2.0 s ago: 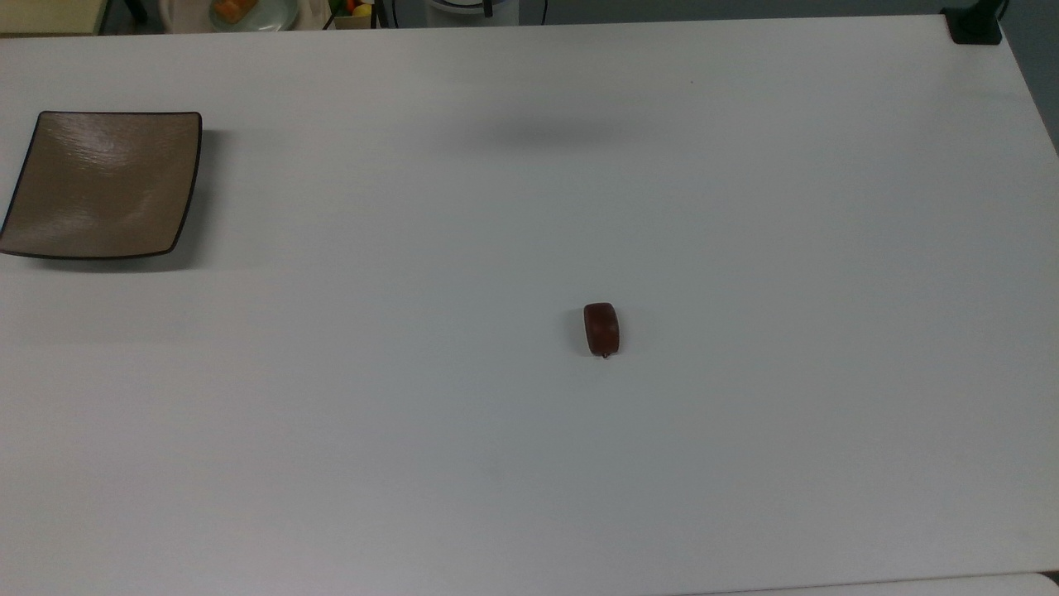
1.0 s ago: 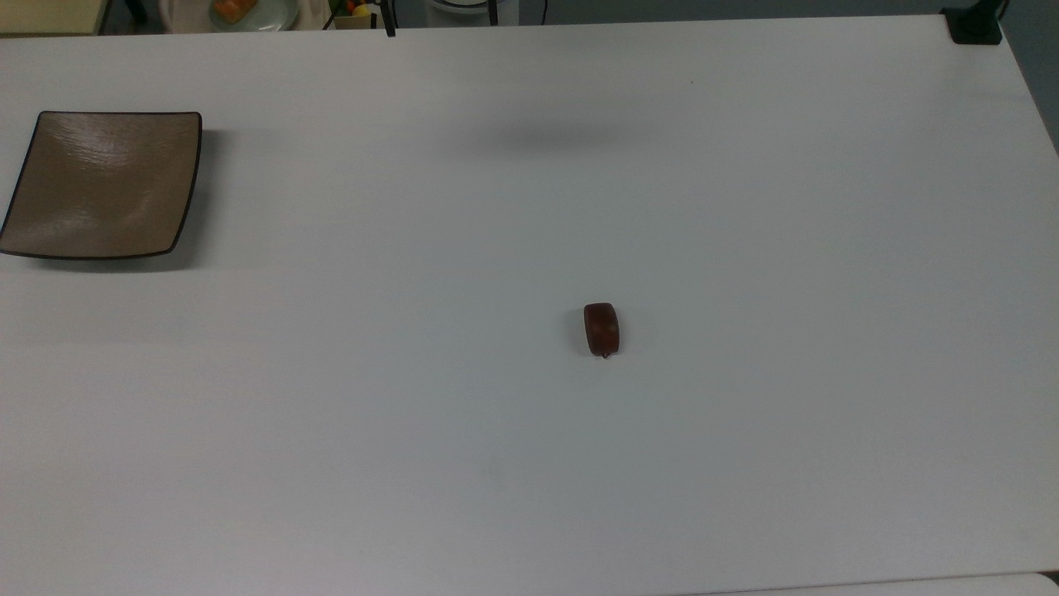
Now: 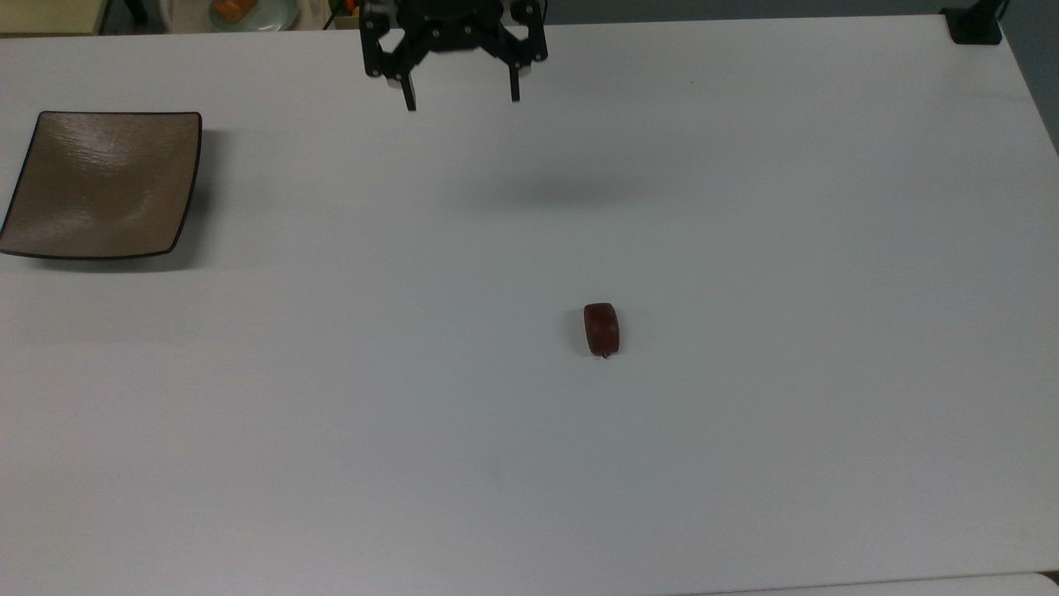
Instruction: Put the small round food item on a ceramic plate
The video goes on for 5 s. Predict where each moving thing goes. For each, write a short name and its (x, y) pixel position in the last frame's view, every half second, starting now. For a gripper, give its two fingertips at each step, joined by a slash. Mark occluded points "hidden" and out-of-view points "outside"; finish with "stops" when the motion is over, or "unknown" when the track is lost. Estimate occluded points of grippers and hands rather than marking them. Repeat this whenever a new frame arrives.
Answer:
small reddish-brown sausage: (602, 329) (602, 329) (602, 329) (602, 329) (602, 329) (602, 329) (602, 330) (600, 331) (599, 331) (591, 310) (545, 224)
gripper: (413, 104)/(509, 96) (482, 194)/(574, 190) (543, 278)/(629, 272) (564, 309)/(642, 300) (559, 314)/(636, 305) (564, 323)/(630, 315) (564, 324)/(621, 316) (571, 324)/(614, 318) (586, 325)/(599, 323) (592, 321)/(601, 320) (535, 207)/(546, 206)

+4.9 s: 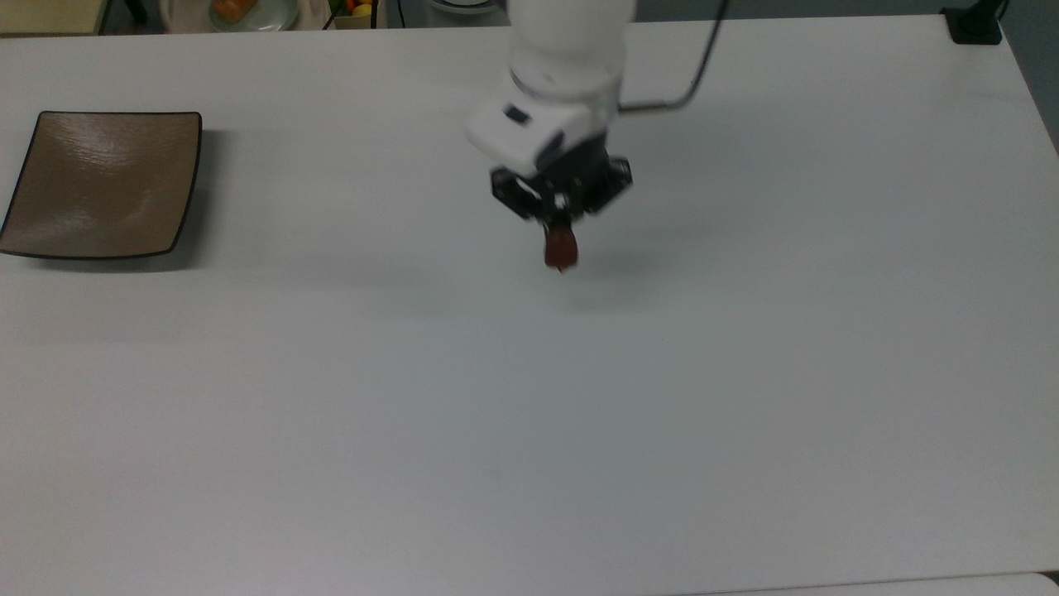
small reddish-brown sausage: (561, 243) (477, 142) (392, 78) (267, 79) (152, 129) (123, 170) (119, 193) stops
gripper: (552, 238)/(563, 237) (439, 96)/(451, 94) (382, 70)/(394, 68) (243, 62)/(254, 59) (130, 115)/(141, 114) (88, 152)/(98, 151) (98, 184)/(108, 183) (94, 186)/(126, 182) (64, 179)/(139, 172) (46, 169)/(123, 163) (57, 127)/(144, 118)

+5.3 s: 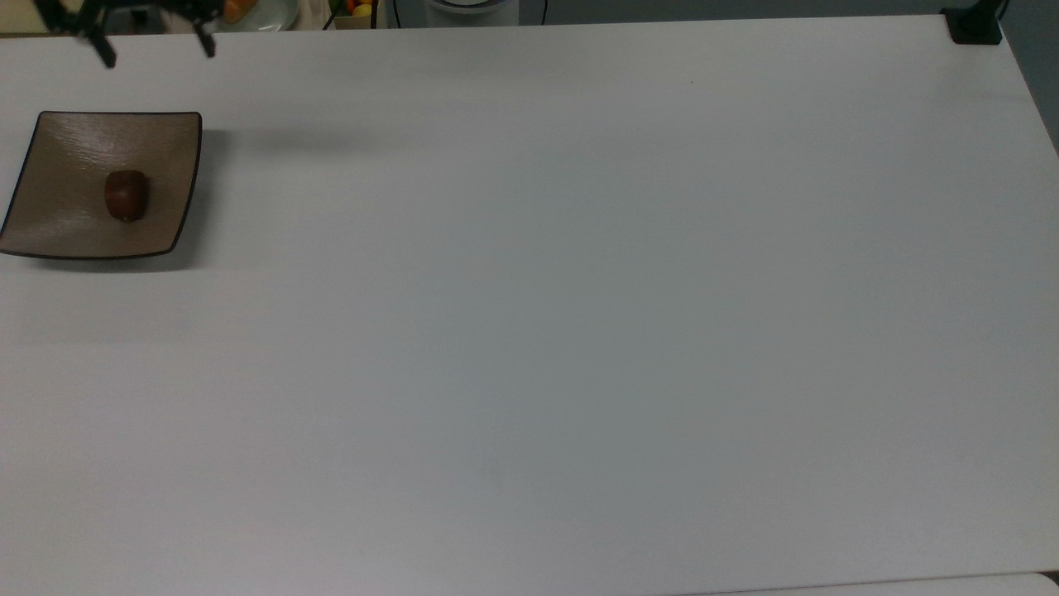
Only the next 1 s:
gripper: (102, 52)/(199, 44) (272, 4)/outside (373, 20)/(467, 3)

